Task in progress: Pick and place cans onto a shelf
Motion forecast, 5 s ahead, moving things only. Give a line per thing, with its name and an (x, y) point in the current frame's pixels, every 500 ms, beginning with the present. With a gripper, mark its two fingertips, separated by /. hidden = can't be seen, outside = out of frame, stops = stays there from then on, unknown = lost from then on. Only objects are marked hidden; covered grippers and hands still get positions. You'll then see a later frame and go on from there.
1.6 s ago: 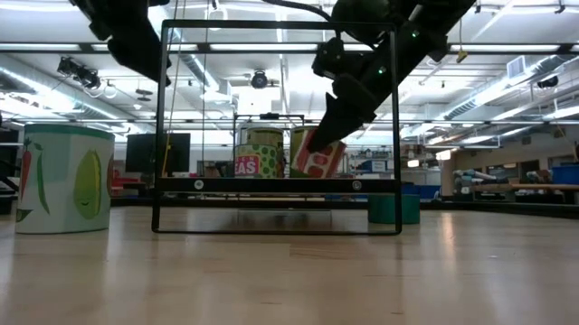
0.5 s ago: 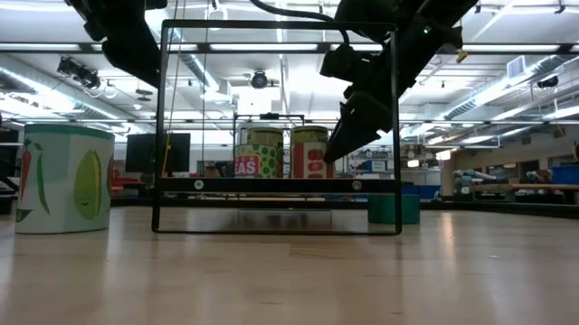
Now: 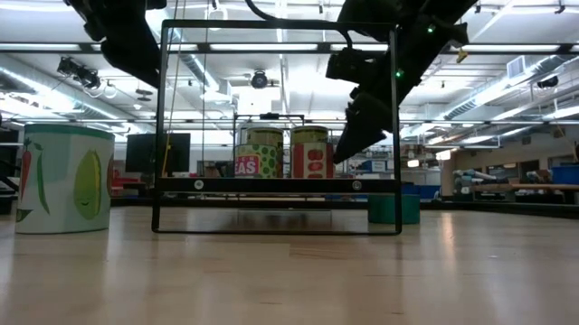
teal tuna can: (394, 209) (394, 209) (394, 209) (394, 209) (391, 199) (386, 174) (376, 149) (365, 123) (369, 106) (356, 128) (347, 150)
robot's left gripper: (164, 87)/(167, 70) (164, 87)/(167, 70) (164, 87)/(167, 70) (164, 87)/(168, 69) (163, 87)/(167, 69) (163, 87)/(165, 70) (162, 88)/(165, 70) (129, 103)/(125, 70) (0, 107)/outside outside outside
robot's right gripper: (335, 162)/(338, 150) (355, 153)/(355, 144) (397, 168)/(379, 169) (395, 177)/(375, 173) (398, 206)/(378, 195) (400, 220)/(385, 210) (376, 147)/(368, 150) (377, 144)/(367, 148) (371, 106)/(362, 117) (355, 119)/(348, 128) (343, 153)/(336, 158)

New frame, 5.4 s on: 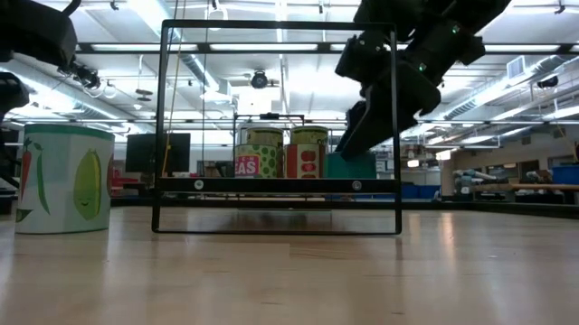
teal tuna can: (350, 167) (349, 167) (334, 167) (322, 167) stops
large white vegetable can: (65, 179) (65, 179) (65, 179) (65, 179) (65, 179) (71, 173) (106, 145) (141, 118) (179, 107) (220, 122) (227, 120)
robot's left gripper: outside outside outside (17, 154)/outside (43, 169)/(6, 142) (82, 197)/(45, 189) (100, 190)/(64, 181) (115, 172)/(102, 163) (203, 107)/(197, 94) (234, 139)/(217, 128) (243, 135)/(225, 124)
robot's right gripper: (342, 158)/(333, 161) (382, 136)/(370, 140) (366, 171)/(357, 168) (352, 155)/(348, 156) (354, 139)/(351, 143) stops

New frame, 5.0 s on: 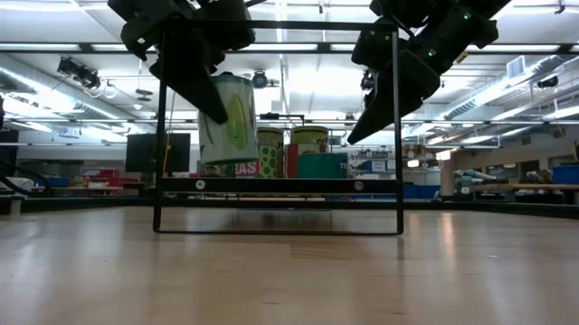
large white vegetable can: (227, 120) (228, 139) (228, 139) (227, 138) (227, 138) (237, 139) (265, 141) (275, 139) (283, 137) (289, 135) (289, 135)
robot's left gripper: (243, 135)/(225, 124) (243, 136)/(219, 120) (224, 124)/(199, 110) (209, 106)/(188, 92) (192, 139)/(173, 130) (215, 141)/(200, 125) (247, 142)/(236, 135) (250, 132)/(231, 116) (258, 127)/(249, 115) (259, 102)/(240, 80) (230, 90)/(212, 66)
robot's right gripper: (353, 138)/(349, 142) (352, 137)/(349, 141) (352, 137)/(348, 141) (359, 121)/(354, 128) (359, 117)/(353, 123) (354, 114)/(349, 122) (352, 112)/(347, 119) (351, 111)/(347, 119) (349, 107)/(345, 116) (339, 73)/(330, 90) (312, 57)/(300, 74)

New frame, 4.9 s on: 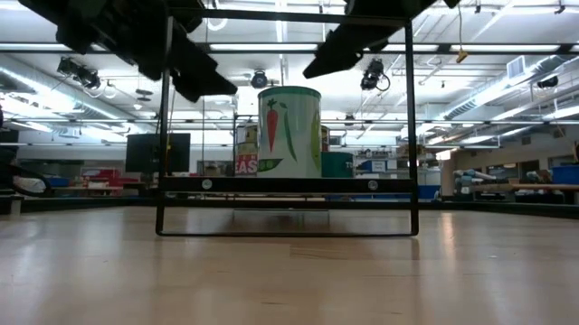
large white vegetable can: (289, 135) (289, 135) (289, 135) (295, 135) (304, 135) (333, 135) (343, 135) stops
robot's left gripper: (235, 93)/(217, 70) (211, 87)/(193, 60) (205, 89)/(187, 61) (182, 106)/(168, 81) (180, 108)/(166, 84) (177, 111)/(164, 86) (178, 107)/(161, 84) (179, 78)/(164, 54) (175, 79)/(165, 59) (163, 81)/(155, 65) (161, 92)/(156, 79)
robot's right gripper: (318, 58)/(306, 75) (287, 58)/(270, 75) (247, 64)/(234, 79) (246, 89)/(236, 99) (264, 98)/(252, 110) (289, 100)/(274, 112) (296, 78)/(282, 89) (332, 73)/(321, 84) (368, 48)/(358, 66) (396, 49)/(385, 71) (426, 52)/(416, 80)

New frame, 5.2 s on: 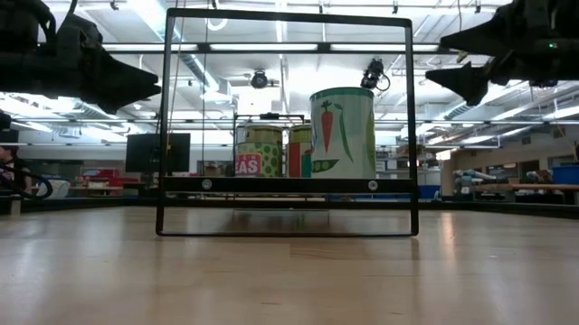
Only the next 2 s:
robot's left gripper: (160, 91)/(157, 81) (159, 78)/(159, 78) (159, 73)/(158, 71) stops
robot's right gripper: (436, 46)/(424, 75) (448, 29)/(432, 68) stops

